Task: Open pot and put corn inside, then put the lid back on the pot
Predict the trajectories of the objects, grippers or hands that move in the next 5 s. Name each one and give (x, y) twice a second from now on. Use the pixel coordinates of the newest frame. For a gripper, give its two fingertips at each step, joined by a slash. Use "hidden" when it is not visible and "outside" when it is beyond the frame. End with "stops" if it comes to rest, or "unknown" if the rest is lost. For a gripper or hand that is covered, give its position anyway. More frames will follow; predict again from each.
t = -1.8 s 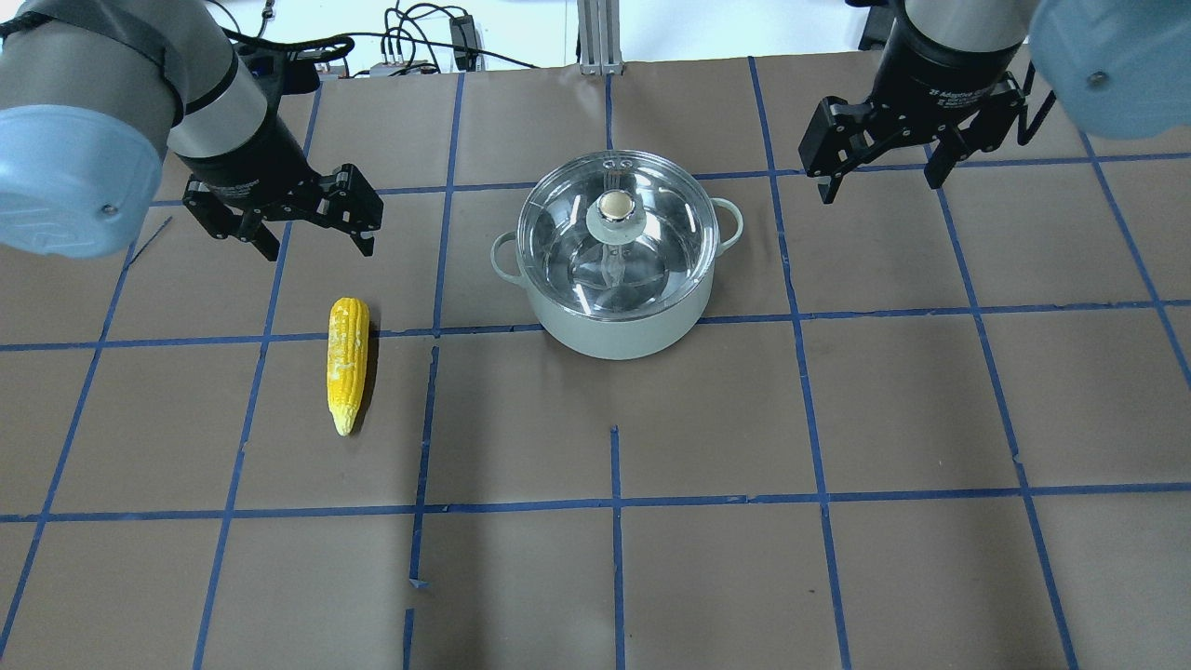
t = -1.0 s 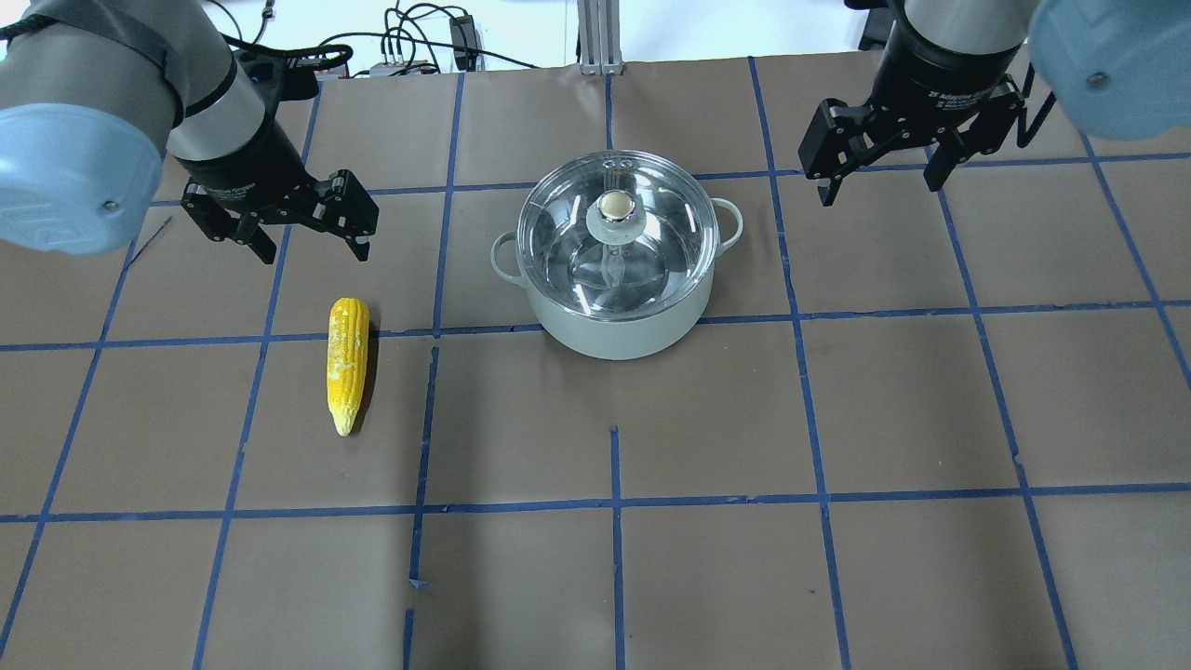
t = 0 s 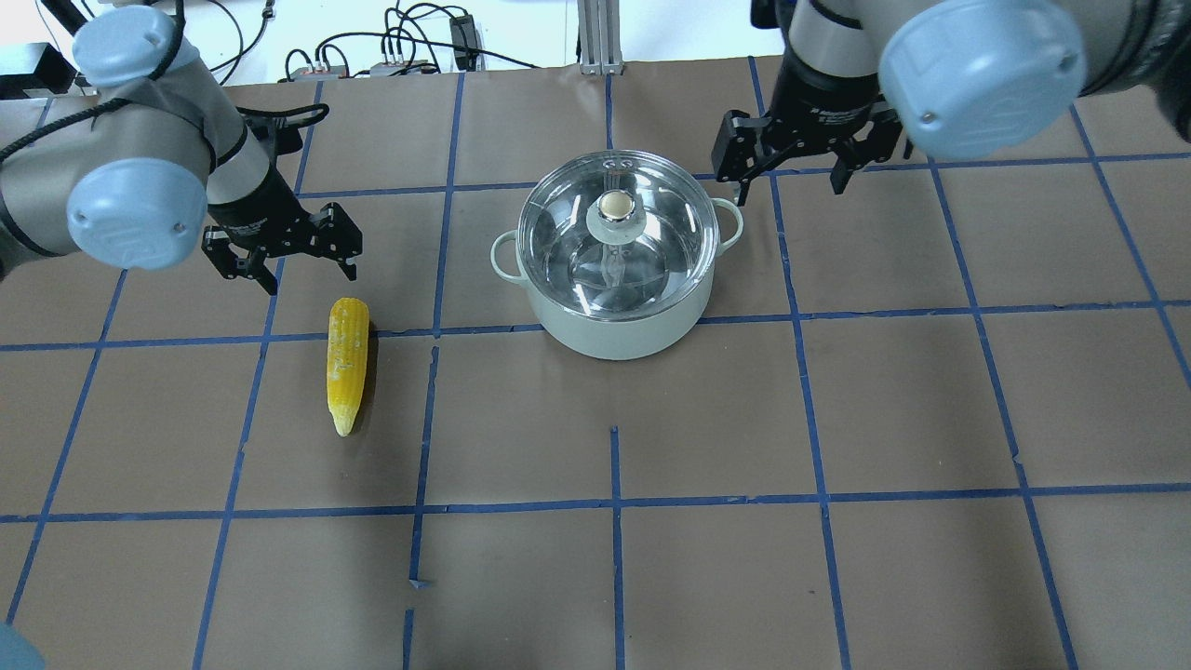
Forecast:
yellow corn cob: (346, 363) (346, 363) (346, 363) (346, 363) (343, 362) (339, 360) (328, 356) (304, 329) (371, 296) (498, 257) (573, 235)
glass pot lid: (618, 233) (618, 233) (618, 233) (618, 233) (619, 230) (622, 226) (636, 211) (740, 147) (850, 106) (884, 115) (884, 128)
robot's left gripper: (276, 287)/(348, 274) (310, 329)/(376, 314) (325, 352)/(388, 345) (325, 345)/(387, 342) (318, 341)/(378, 336) (332, 335)/(361, 332) (320, 317)/(338, 315) (287, 291)/(304, 289) (365, 249)/(384, 248) (496, 215)/(515, 213) (563, 186)/(580, 184)
robot's right gripper: (743, 199)/(833, 189) (659, 195)/(742, 191) (595, 199)/(673, 200) (582, 213)/(654, 215) (598, 223)/(640, 224) (601, 219)/(641, 220) (616, 184)/(660, 185) (724, 127)/(770, 124) (839, 78)/(891, 74) (873, 100)/(925, 99) (869, 109)/(920, 108)

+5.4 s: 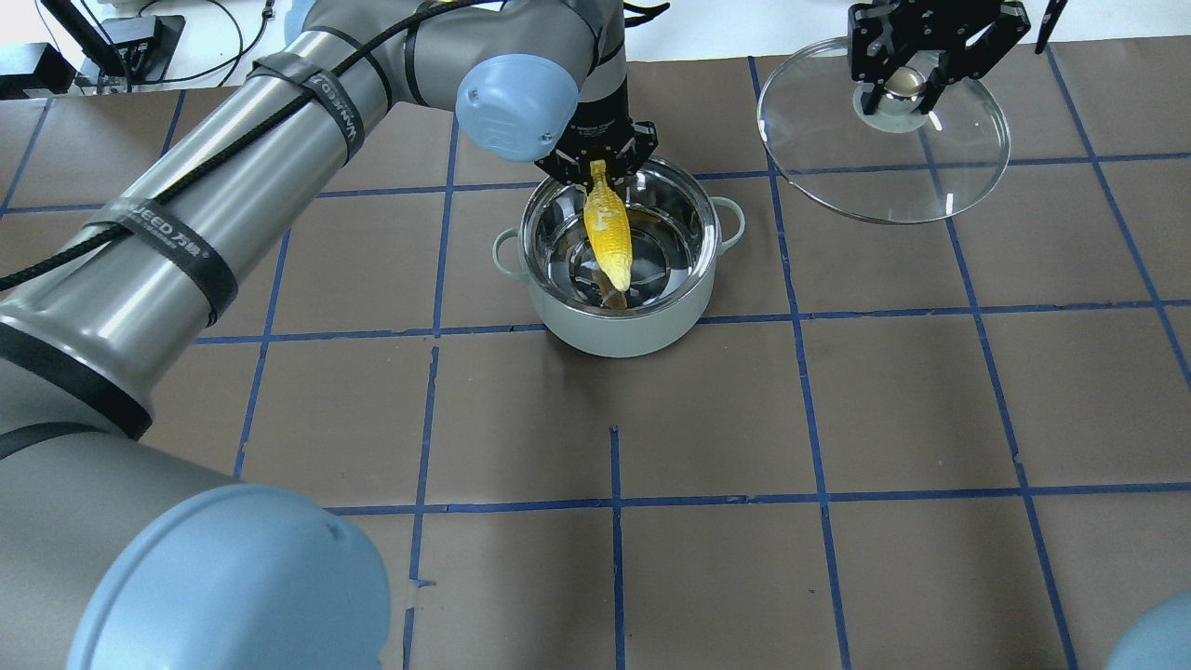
yellow corn cob: (607, 229) (618, 240) (627, 247) stops
glass pot lid: (884, 128) (883, 128) (869, 129) (830, 131) (756, 156) (626, 219) (620, 227) stops
robot's left gripper: (590, 195)/(606, 192) (600, 199)/(624, 194) (576, 200)/(645, 185) (490, 175)/(561, 171) (327, 171)/(402, 172) (248, 224)/(329, 223) (243, 236)/(327, 236) (284, 248)/(371, 246) (292, 244)/(379, 243) (291, 220)/(378, 220) (291, 232)/(378, 231)
robot's right gripper: (869, 108)/(920, 108) (868, 109)/(919, 108) (868, 109)/(919, 108) (858, 103)/(908, 104) (712, 134)/(759, 138) (606, 199)/(648, 204) (602, 215)/(643, 219) stops

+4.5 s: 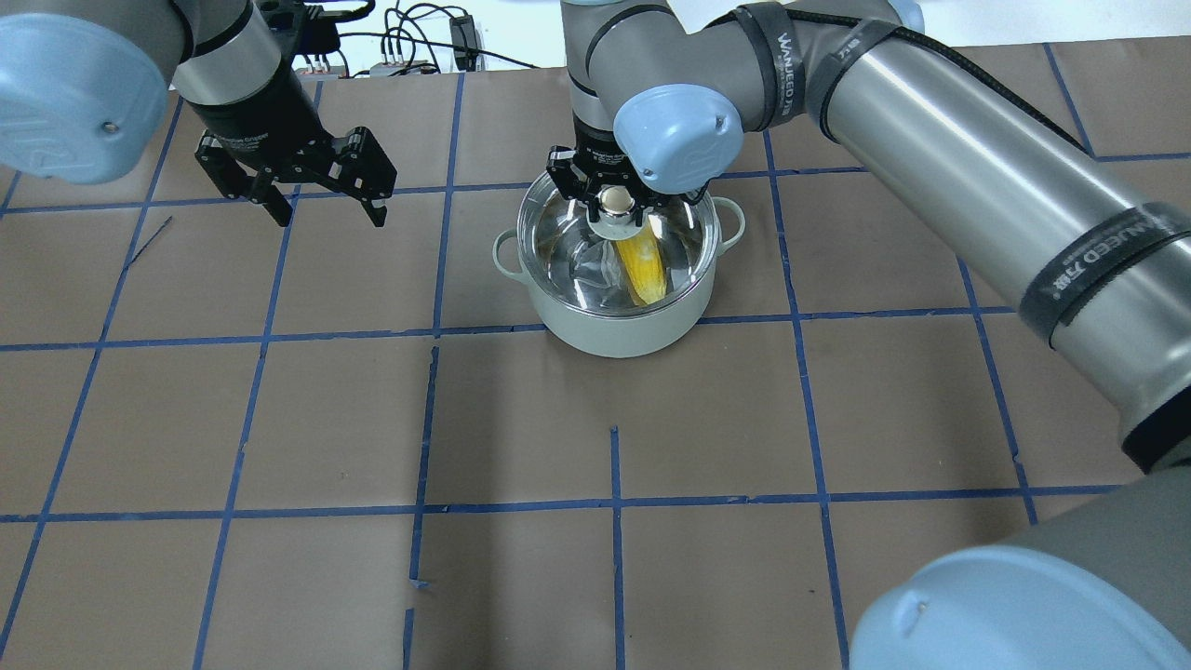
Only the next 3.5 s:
robot's right gripper: (599, 217)/(639, 221) (600, 217)/(640, 221) (598, 218)/(642, 222) (593, 209)/(656, 214) (686, 174)/(770, 170) (833, 165)/(931, 157) (840, 191)/(939, 182) (828, 199)/(926, 189)

